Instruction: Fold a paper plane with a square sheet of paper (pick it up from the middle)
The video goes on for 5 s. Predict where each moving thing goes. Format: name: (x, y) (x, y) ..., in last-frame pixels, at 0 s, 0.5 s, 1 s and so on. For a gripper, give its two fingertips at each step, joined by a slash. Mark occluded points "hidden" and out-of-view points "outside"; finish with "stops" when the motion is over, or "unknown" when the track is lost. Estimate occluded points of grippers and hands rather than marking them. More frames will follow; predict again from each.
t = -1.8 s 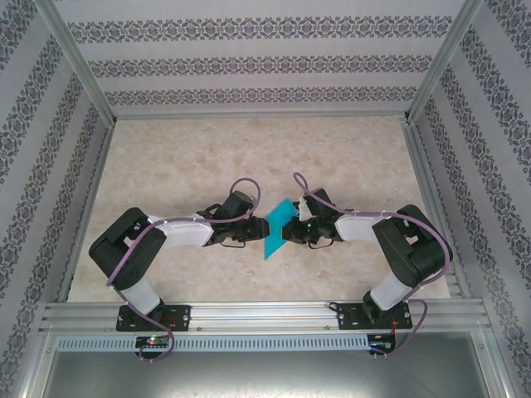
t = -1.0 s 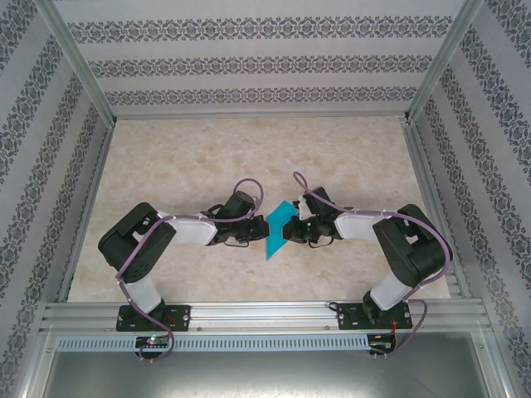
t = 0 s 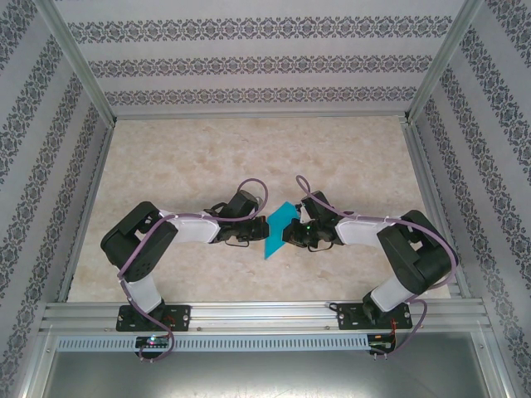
robot's left gripper: (267, 233)/(268, 233) (268, 234)/(270, 234) (267, 233)/(270, 233) (269, 232)/(269, 232) (272, 235)/(272, 235) (276, 237)/(277, 238) (281, 238)/(282, 238) (280, 240)/(281, 240) (282, 241)/(282, 241) (285, 240)/(285, 241) (287, 241)/(287, 241)

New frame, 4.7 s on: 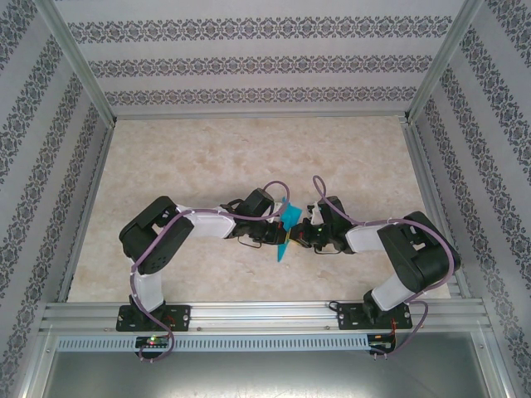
turquoise folded paper: (288, 226) (289, 226) (290, 226) (290, 226) (290, 226) (290, 226) (290, 226) (291, 227) (292, 227) (296, 228) (298, 231)
robot's left gripper: (285, 241)/(286, 241) (287, 241)/(288, 241) (287, 241)/(288, 241) (287, 241)/(289, 242) (285, 241)/(289, 242) (280, 239)/(287, 241) (274, 248)/(282, 252) (274, 252)/(280, 255) stops
robot's right gripper: (288, 237)/(288, 237) (293, 235)/(293, 235) (293, 228)/(296, 230) (290, 228)/(294, 230) (293, 230)/(293, 230) (293, 231)/(293, 231) (293, 231)/(293, 231) (293, 231)/(293, 231) (294, 231)/(294, 231) (297, 232)/(297, 232) (299, 233)/(299, 233)

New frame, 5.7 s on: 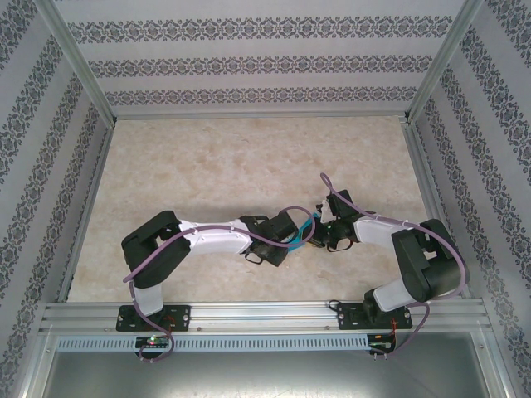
robot's left gripper: (274, 252)/(280, 256) (280, 250)/(287, 255) (286, 238)/(289, 239) (288, 244)/(290, 244) stops
robot's right gripper: (303, 240)/(303, 240) (303, 240)/(303, 240) (302, 240)/(302, 240) (302, 239)/(302, 239) (302, 239)/(302, 239) (303, 237)/(306, 239) (309, 233)/(313, 236) (304, 222)/(304, 222) (301, 225)/(301, 225) stops

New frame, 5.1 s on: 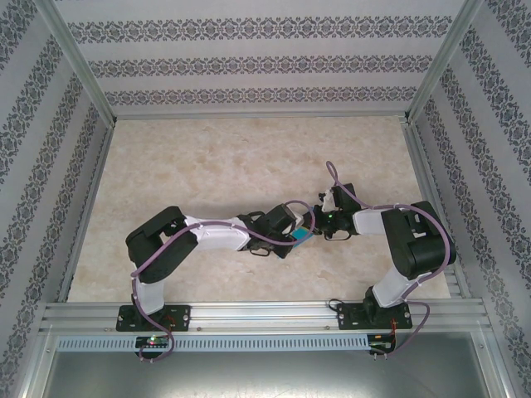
robot's left gripper: (288, 245)/(290, 246) (284, 252)/(285, 253) (279, 257)/(280, 258) (275, 255)/(276, 255) (291, 238)/(291, 238) (291, 241)/(292, 241) (291, 241)/(292, 241) (291, 241)/(291, 241) (290, 241)/(290, 242) stops
robot's right gripper: (300, 225)/(300, 225) (300, 225)/(300, 225) (300, 225)/(300, 225) (300, 224)/(300, 224) (300, 224)/(300, 224) (301, 223)/(301, 223) (299, 223)/(299, 223) (303, 218)/(303, 218) (312, 210)/(312, 210) (320, 198)/(320, 198) (316, 211)/(320, 214)

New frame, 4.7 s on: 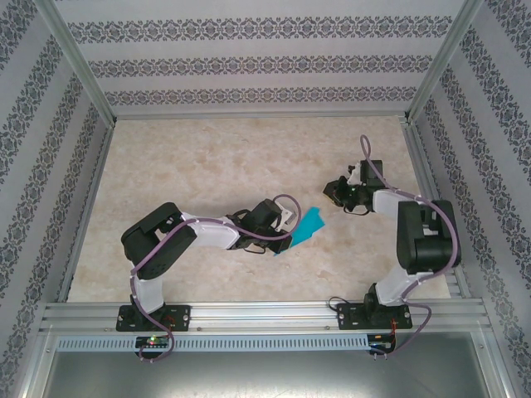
turquoise folded paper: (304, 229) (300, 232) (297, 235) (296, 235) (296, 235) (296, 233) (300, 234) (300, 235) (299, 233) (296, 231) (291, 229)
robot's left gripper: (288, 243)/(289, 243) (286, 246)/(288, 247) (281, 242)/(287, 245) (268, 254)/(274, 256) (269, 254)/(275, 257) (273, 252)/(279, 255) (275, 252)/(278, 254) (274, 251)/(279, 254) (274, 251)/(279, 254) (274, 243)/(280, 247) (264, 244)/(268, 246)
robot's right gripper: (323, 192)/(324, 194) (311, 226)/(317, 231) (298, 234)/(305, 239) (291, 236)/(295, 240) (292, 240)/(292, 240) (290, 237)/(290, 237) (292, 235)/(293, 236) (294, 237)/(294, 238) (295, 238)/(295, 238) (289, 232)/(289, 232) (278, 231)/(278, 231)

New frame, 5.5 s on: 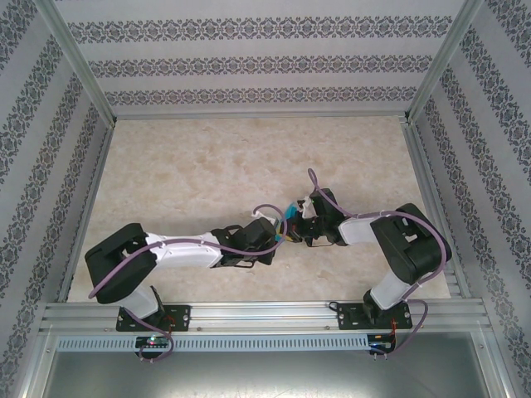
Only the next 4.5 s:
turquoise folded paper: (285, 226) (286, 227) (286, 227) (286, 228) (287, 228) (289, 227) (292, 227) (294, 228) stops
robot's right gripper: (277, 233)/(277, 233) (277, 232)/(277, 232) (278, 232)/(278, 232) (279, 233)/(279, 233) (279, 233)/(279, 233) (280, 231)/(280, 231) (283, 233)/(283, 233) (285, 234)/(285, 234) (289, 237)/(289, 237) (289, 238)/(289, 238)

